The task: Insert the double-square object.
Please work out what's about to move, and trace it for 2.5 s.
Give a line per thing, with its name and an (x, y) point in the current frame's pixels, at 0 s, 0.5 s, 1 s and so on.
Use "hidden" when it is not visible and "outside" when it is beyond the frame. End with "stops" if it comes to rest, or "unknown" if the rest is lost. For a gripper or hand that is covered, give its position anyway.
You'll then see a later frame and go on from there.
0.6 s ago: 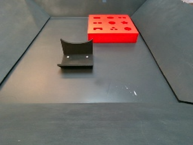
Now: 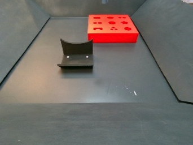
blue-grey double-square peg: (105, 2) (105, 2) (106, 3) (105, 5) (101, 8) (98, 10)

